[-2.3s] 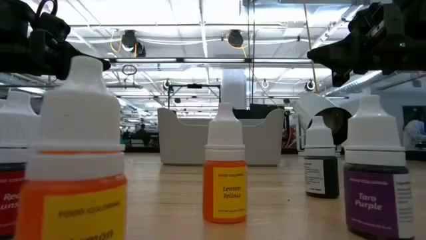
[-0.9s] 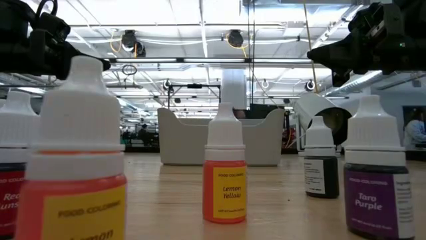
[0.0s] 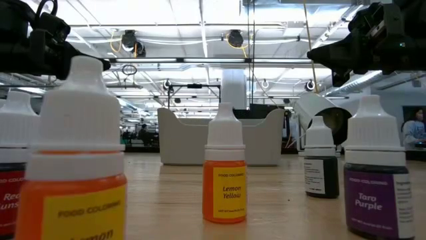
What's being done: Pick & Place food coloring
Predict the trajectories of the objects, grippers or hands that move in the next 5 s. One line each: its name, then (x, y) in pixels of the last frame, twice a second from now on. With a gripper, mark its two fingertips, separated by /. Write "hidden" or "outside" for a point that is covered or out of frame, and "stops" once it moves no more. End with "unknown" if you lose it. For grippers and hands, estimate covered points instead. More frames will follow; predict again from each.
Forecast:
robot's right gripper: (311, 60)/(311, 60) (311, 60)/(311, 60) (311, 60)/(311, 60) (311, 60)/(311, 60) (311, 60)/(311, 60) (311, 55)/(311, 55) (304, 46)/(304, 46) outside outside outside outside

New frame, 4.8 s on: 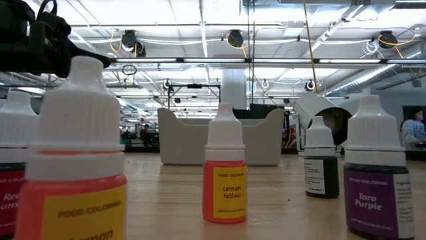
robot's left gripper: (112, 62)/(110, 60) (112, 61)/(110, 60) (112, 53)/(110, 52) stops

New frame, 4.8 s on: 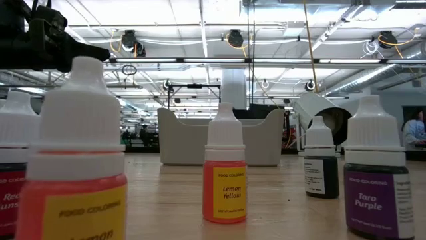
black-capped food coloring bottle: hidden hidden hidden hidden hidden hidden hidden (360, 7) (300, 12) (213, 32) (194, 77)
robot's left gripper: (112, 54)/(110, 53) (112, 54)/(110, 53) (112, 54)/(110, 53) (112, 54)/(110, 52) (112, 54)/(110, 52) (112, 54)/(110, 52) (112, 54)/(110, 53) (113, 59)/(112, 57) (113, 61)/(112, 60) (112, 68)/(111, 66) (113, 68)/(112, 67)
robot's right gripper: outside outside outside outside outside outside outside outside outside (209, 21)/(210, 23) (189, 61)/(191, 61)

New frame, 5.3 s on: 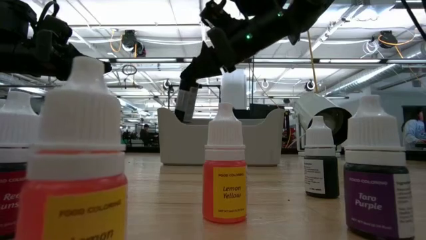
black-capped food coloring bottle: (188, 95) (191, 107) (187, 115) (182, 121) (178, 125) stops
robot's right gripper: (187, 75)/(189, 75) (188, 91)/(191, 92) (185, 106)/(187, 106) (177, 111)/(181, 110) (170, 98)/(177, 99) outside outside (334, 20)/(319, 31) (334, 14)/(320, 24) outside outside

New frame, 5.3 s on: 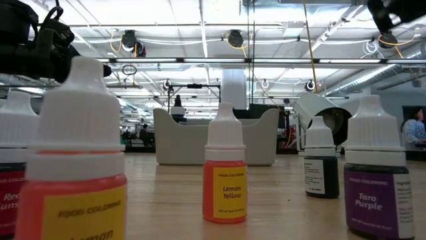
purple-capped food coloring bottle: hidden hidden hidden hidden hidden hidden (371, 37) (289, 31) (241, 51) (217, 64) (192, 76)
robot's right gripper: outside/(392, 3) outside outside outside outside outside (351, 4)/(339, 13) (279, 4)/(275, 10) (217, 22)/(216, 26) (187, 52)/(187, 54) (182, 57)/(183, 59)

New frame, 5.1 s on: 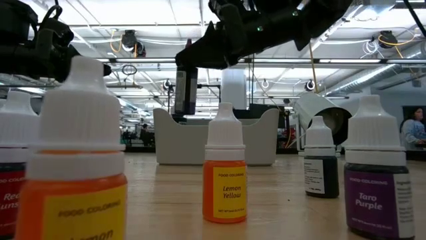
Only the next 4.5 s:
purple-capped food coloring bottle: (187, 79) (183, 90) (178, 109) (177, 120) (176, 123) stops
robot's right gripper: (182, 58)/(183, 60) (175, 72)/(177, 74) (172, 91)/(175, 92) (172, 99)/(176, 100) (169, 109)/(172, 110) (168, 105)/(173, 107) (168, 76)/(174, 81) outside outside/(284, 6) (309, 24)/(301, 31)

